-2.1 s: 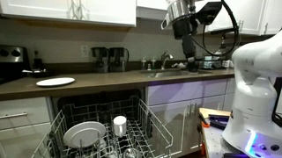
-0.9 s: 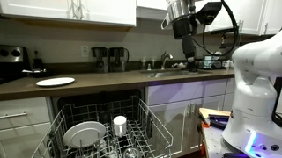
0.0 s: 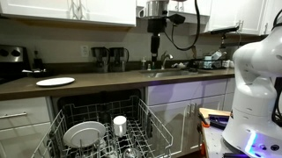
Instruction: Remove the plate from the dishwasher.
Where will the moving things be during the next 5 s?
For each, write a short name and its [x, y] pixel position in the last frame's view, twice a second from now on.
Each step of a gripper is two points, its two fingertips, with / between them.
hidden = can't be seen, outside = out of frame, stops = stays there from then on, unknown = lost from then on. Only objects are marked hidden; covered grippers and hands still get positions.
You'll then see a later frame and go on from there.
gripper: [155, 57]/[154, 62] [133, 66]/[131, 70] [116, 75]/[115, 80] [106, 80]/[106, 85] [102, 85]/[102, 90] [92, 98]/[91, 106] [87, 108]/[85, 117] [85, 118]/[85, 127] [85, 124]/[84, 130] [85, 125]/[85, 126] [85, 124]/[85, 125]

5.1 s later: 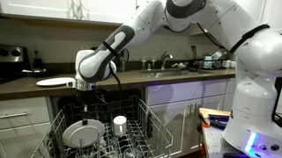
white plate: [84, 133] [85, 130] [87, 120] [89, 111] [92, 101] [96, 91] [99, 84] [100, 80] [101, 77] [102, 75] [104, 74]
gripper: [85, 124]/[85, 125] [85, 120]/[85, 121] [89, 108]/[89, 109] [89, 102]/[89, 102] [93, 91]/[93, 91] [96, 79]/[96, 79] [98, 74]/[98, 74] [99, 73]/[99, 74] [99, 70]/[100, 71] [101, 68]/[101, 68] [104, 69]/[104, 70]

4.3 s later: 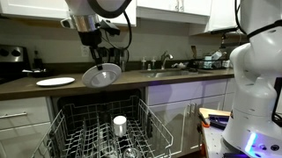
white plate: [102, 75] [103, 74] [105, 73] [106, 72] [106, 72] [107, 72] [108, 73] [108, 73] [108, 74] stops
gripper: [100, 68]/[100, 69] [102, 69]/[103, 69] [104, 68]/[104, 69] [103, 67]/[104, 67] [104, 67]/[104, 67] [105, 71]/[105, 71] [106, 70]/[106, 71] [105, 69]/[106, 70] [105, 71]/[105, 72] stops

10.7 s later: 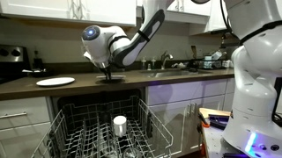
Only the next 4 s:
gripper: [109, 76]/[110, 78] [109, 77]/[110, 80] [111, 79]/[111, 83] [110, 76]/[111, 83] [105, 76]/[107, 85] [100, 73]/[103, 84] [97, 71]/[100, 82] [94, 68]/[99, 79] unknown

